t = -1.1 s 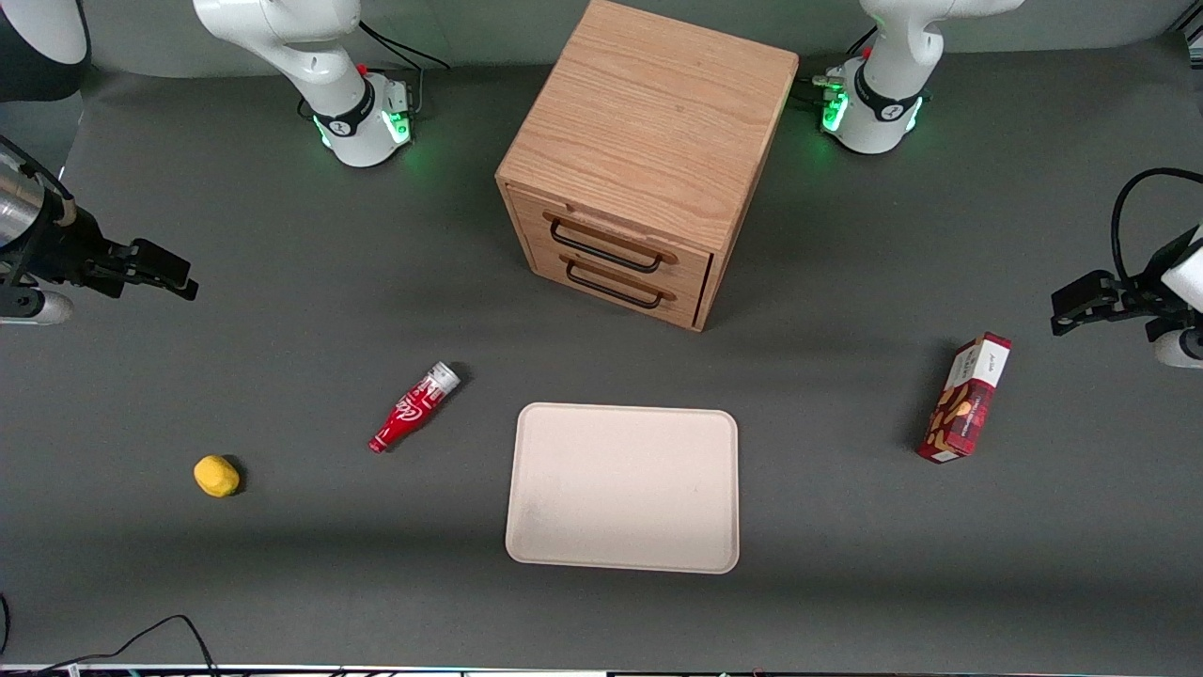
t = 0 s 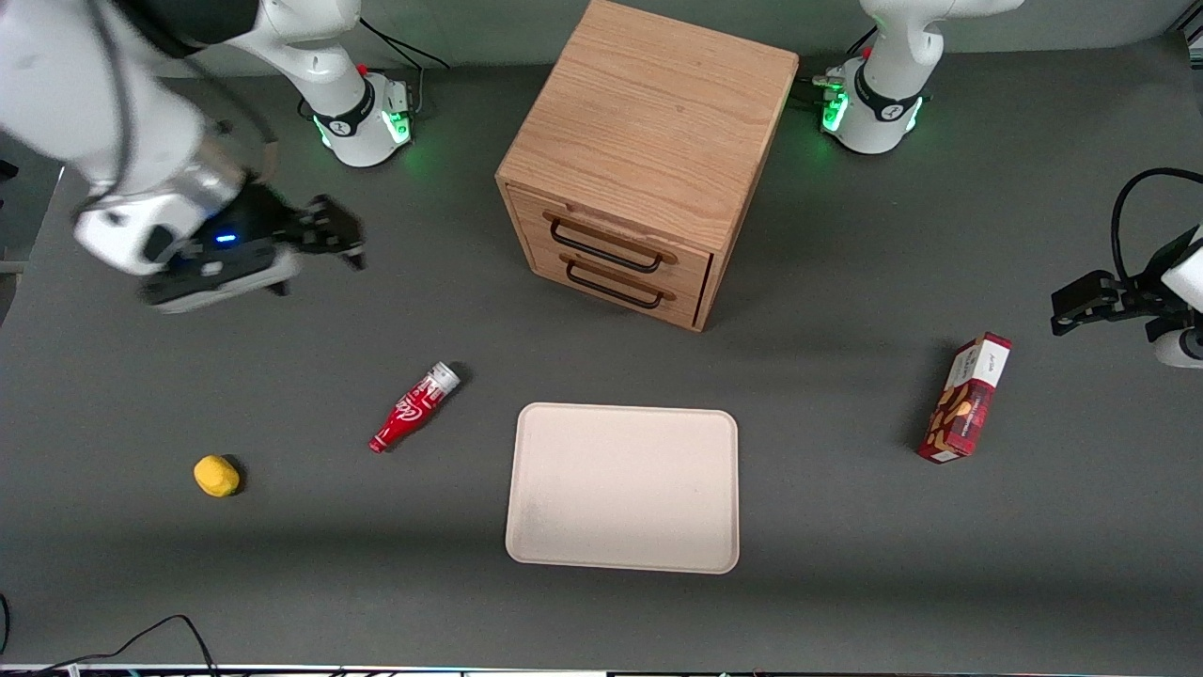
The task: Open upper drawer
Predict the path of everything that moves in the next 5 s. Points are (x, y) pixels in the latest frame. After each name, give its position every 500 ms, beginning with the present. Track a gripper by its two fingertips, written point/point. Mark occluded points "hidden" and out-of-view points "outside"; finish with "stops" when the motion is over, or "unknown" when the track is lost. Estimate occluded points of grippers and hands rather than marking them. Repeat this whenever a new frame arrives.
upper wooden drawer with black handle: (643, 167) (643, 167) (643, 167) (643, 167) (640, 174) (624, 208) (601, 259) (585, 295) (576, 314) stops
gripper: (285, 288)/(356, 265) (474, 288)/(531, 246) (557, 296)/(598, 245) (571, 297)/(605, 248) (575, 307)/(602, 256) (544, 353)/(572, 301) (509, 410)/(542, 357) (476, 455)/(515, 403) (475, 462)/(515, 411) (476, 467)/(520, 415) (310, 422)/(369, 369)

